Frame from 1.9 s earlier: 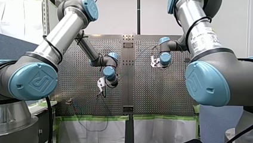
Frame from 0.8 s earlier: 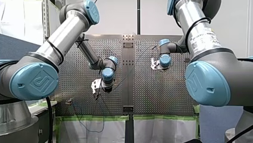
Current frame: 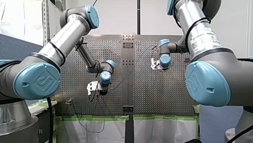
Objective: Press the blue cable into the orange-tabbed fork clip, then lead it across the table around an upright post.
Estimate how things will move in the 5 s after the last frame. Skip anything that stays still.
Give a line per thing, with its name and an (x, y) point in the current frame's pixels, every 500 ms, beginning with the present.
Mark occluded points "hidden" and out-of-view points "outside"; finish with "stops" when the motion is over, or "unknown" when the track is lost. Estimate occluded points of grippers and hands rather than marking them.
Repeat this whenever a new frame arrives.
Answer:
blue cable: (109, 93) (109, 93) (109, 93) (110, 92) (110, 92) (111, 91) (111, 91) (111, 91) (112, 90) stops
robot's right gripper: (165, 67) (165, 67) (164, 67) (164, 68) (165, 69) (165, 71) (165, 72) (165, 73) (165, 74) stops

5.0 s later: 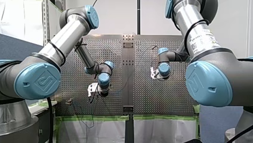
blue cable: (114, 89) (115, 88) (116, 87) (117, 86) (119, 84) (120, 83) stops
robot's left gripper: (105, 94) (105, 94) (105, 94) (105, 94) (106, 94) (106, 94) (110, 94) (118, 90) (128, 79) (134, 62) (135, 46)
robot's right gripper: (165, 76) (167, 78) (169, 84) (170, 86) (174, 92) (176, 96) stops

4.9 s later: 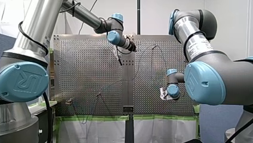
robot's left gripper: (135, 48) (139, 43) (143, 40) (146, 45) (152, 47) (149, 45) (148, 49) (147, 47) (147, 49) (143, 44) (143, 44)

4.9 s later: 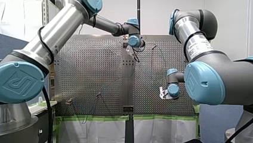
blue cable: (122, 80) (123, 79) (123, 78) (124, 78) (125, 78) stops
robot's left gripper: (143, 43) (143, 49) (143, 50) (143, 50) (143, 50) (143, 50) (146, 51) (150, 48) (154, 45) (153, 45) (152, 45)
robot's right gripper: (175, 96) (177, 95) (179, 95) (181, 102) (183, 105) (183, 109) stops

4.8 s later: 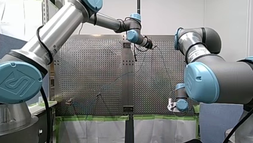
robot's right gripper: (183, 109) (182, 109) (182, 109) (182, 109) (182, 109) (182, 109) (182, 112) (184, 117) (186, 122) (187, 125) (189, 130)

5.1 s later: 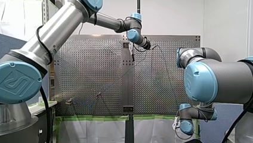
blue cable: (132, 79) (132, 80) (132, 80) (132, 81) (133, 81) (117, 119) (115, 127) (116, 126) (118, 126) stops
robot's left gripper: (149, 46) (149, 47) (146, 47) (148, 46) (149, 43) (150, 38) (148, 39) (149, 41) (148, 42) (145, 43) (142, 43)
robot's right gripper: (189, 130) (189, 131) (190, 135) (192, 137) (192, 136) (191, 136) (187, 130) (186, 129) (185, 129) stops

